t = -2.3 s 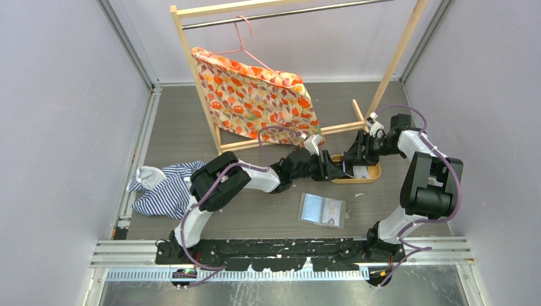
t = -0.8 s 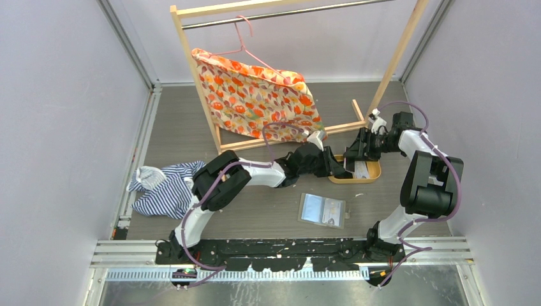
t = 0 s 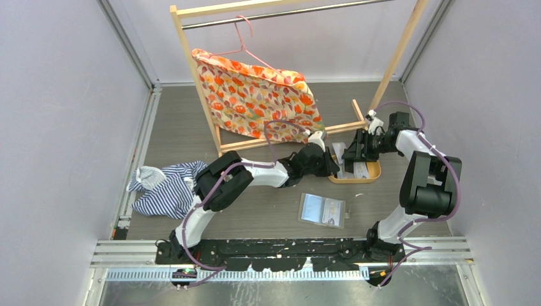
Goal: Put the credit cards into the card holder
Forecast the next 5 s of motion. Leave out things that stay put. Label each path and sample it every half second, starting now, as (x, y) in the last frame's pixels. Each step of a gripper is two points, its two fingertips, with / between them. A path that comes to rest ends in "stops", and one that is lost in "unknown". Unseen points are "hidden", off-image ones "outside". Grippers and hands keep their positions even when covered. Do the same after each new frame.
black credit card: (349, 166) (348, 168) (350, 167) (349, 166) (347, 165) (345, 165) (345, 165) (345, 165) (330, 169) (315, 175) (323, 170)
silver credit card: (339, 152) (328, 144) stops
robot's left gripper: (337, 168)/(338, 168) (335, 164)/(337, 164) (327, 164)/(334, 165) (306, 163)/(321, 169) (308, 164)/(325, 172) (328, 164)/(344, 170) (334, 165)/(344, 167) (343, 166)/(343, 166) (323, 177)/(323, 177) (310, 183)/(310, 184) (321, 176)/(321, 176)
robot's right gripper: (343, 158)/(352, 160) (341, 162)/(349, 165) (344, 158)/(353, 161) (344, 157)/(352, 159) (342, 156)/(350, 158) (341, 156)/(348, 158) (340, 156)/(347, 158) (340, 157)/(348, 157) (341, 167)/(348, 161) (340, 168)/(345, 154) (326, 177)/(327, 171)

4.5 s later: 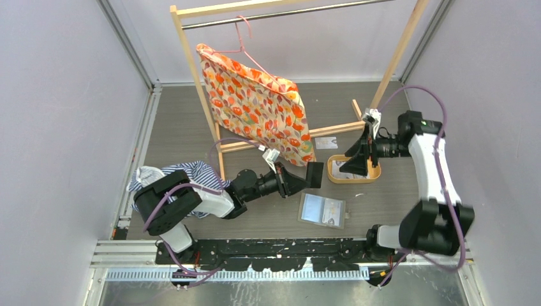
black credit card: (314, 175) (323, 170) (326, 171) (326, 178) (328, 187) (330, 185) (330, 185) (330, 185) (330, 185) (330, 185) (333, 182)
robot's left gripper: (310, 183)/(310, 183) (321, 176)/(321, 176) (321, 178)/(322, 178) (297, 182)/(302, 186) (289, 201)/(303, 221) (292, 211)/(306, 216) (296, 207)/(307, 210) (300, 205)/(313, 209) (306, 207)/(309, 208) (296, 204)/(297, 204) (310, 208)/(318, 213)
robot's right gripper: (340, 168)/(344, 155) (326, 176)/(327, 171) (331, 163)/(331, 163) (331, 176)/(331, 176) (331, 181)/(331, 181) (334, 179)/(334, 179) (334, 179)/(334, 179) (334, 179)/(334, 179) (334, 180)/(334, 180) (333, 179)/(333, 179) (339, 173)/(339, 173)

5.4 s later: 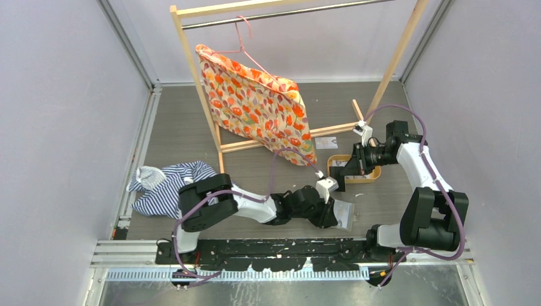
black credit card: (337, 178) (335, 181) (328, 188) (330, 193) hidden hidden (303, 207) (312, 198) (328, 181) (337, 178) (341, 181)
clear card holder: (330, 212) (327, 207) (315, 201) (309, 202) stops
robot's left gripper: (334, 220)/(337, 222) (317, 209)/(318, 209) (307, 203)/(311, 203) (279, 193)/(299, 199) (266, 188)/(285, 191) (264, 190)/(282, 191) (261, 192)/(279, 191) (264, 192)/(281, 193) (276, 183)/(290, 196) (306, 180)/(314, 200) (308, 179)/(316, 194)
robot's right gripper: (341, 173)/(341, 173) (341, 174)/(341, 174) (331, 183)/(331, 183) (332, 188)/(332, 188) (333, 187)/(333, 186) (312, 198)/(312, 198) (304, 208)/(304, 207) (307, 210)/(307, 210) (323, 177)/(323, 177) (337, 174)/(337, 174) (343, 172)/(343, 172)

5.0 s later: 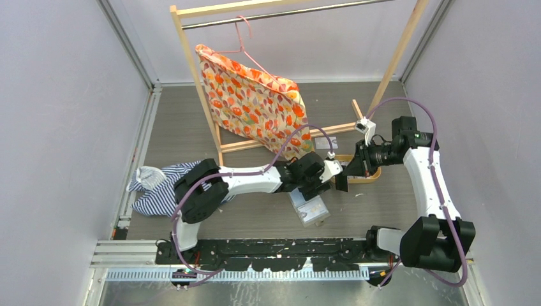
black credit card: (341, 182) (341, 174) (334, 176) (326, 183) (307, 194) (299, 186) (294, 188) (293, 196) (290, 202) (287, 203) (287, 204)
clear card holder: (309, 202) (308, 204) (297, 202) (289, 201) (289, 201) (289, 201) (289, 201) (290, 202) (292, 203) stops
robot's left gripper: (308, 178)/(316, 194) (302, 187)/(308, 195) (277, 191)/(282, 192) (267, 198)/(283, 197) (258, 205)/(272, 204) (261, 203)/(272, 201) (264, 204)/(271, 202) (267, 204)/(272, 203) stops
robot's right gripper: (343, 173)/(343, 173) (343, 168)/(343, 168) (339, 170)/(339, 170) (330, 174)/(331, 174) (309, 185)/(309, 185) (302, 178)/(302, 178) (298, 185)/(299, 185) (297, 193)/(297, 193) (297, 197)/(297, 197) (290, 197)/(294, 198) (295, 192)/(296, 192)

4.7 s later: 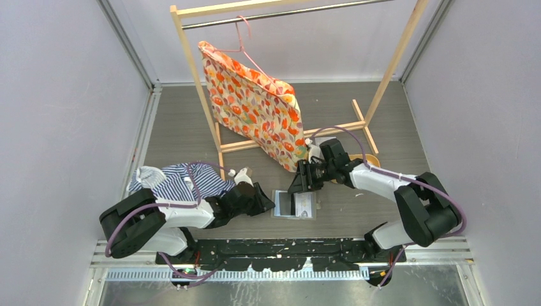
silver credit card: (326, 143) (326, 143) (326, 143) (326, 143) (326, 143) (326, 143) (326, 143) (326, 143) (326, 143) (325, 151) (324, 160)
yellow oval tray: (354, 168) (354, 168) (354, 168) (354, 168) (354, 168) (361, 168) (369, 167) (380, 165) stops
robot's left gripper: (270, 205)/(274, 204) (267, 206)/(271, 205) (268, 207)/(273, 206) (270, 207)/(274, 206) (255, 204)/(267, 202) (257, 197)/(273, 197) stops
robot's right gripper: (289, 192)/(297, 192) (296, 193)/(296, 193) (296, 199)/(297, 199) (289, 200)/(289, 200) (308, 177)/(309, 176) (327, 172)/(329, 171) (344, 168)/(353, 164) (334, 137)/(335, 137) (335, 136)/(335, 136) (330, 134)/(330, 134) (329, 157)/(329, 157)

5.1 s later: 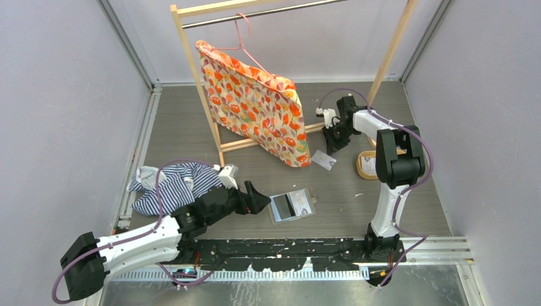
silver credit card: (324, 160) (324, 161) (323, 163) (323, 164) (323, 165) (323, 165) (323, 165) (322, 167) stops
robot's left gripper: (254, 197)/(270, 199) (264, 204)/(278, 207) (268, 203)/(281, 207) (268, 203)/(281, 206) (269, 202)/(281, 205) (268, 202)/(281, 205) (269, 202)/(282, 205) (282, 199)/(297, 205) (302, 192)/(307, 192) (310, 193)/(315, 193) (303, 180)/(305, 179)
robot's right gripper: (328, 154)/(329, 154) (320, 162)/(331, 156) (317, 167)/(329, 159) (318, 171)/(327, 163) (322, 173)/(333, 164) (326, 171)/(334, 164) (324, 172)/(333, 165) (329, 182)/(334, 175) (334, 173)/(335, 172) (327, 160)/(328, 159) (323, 165)/(324, 165)

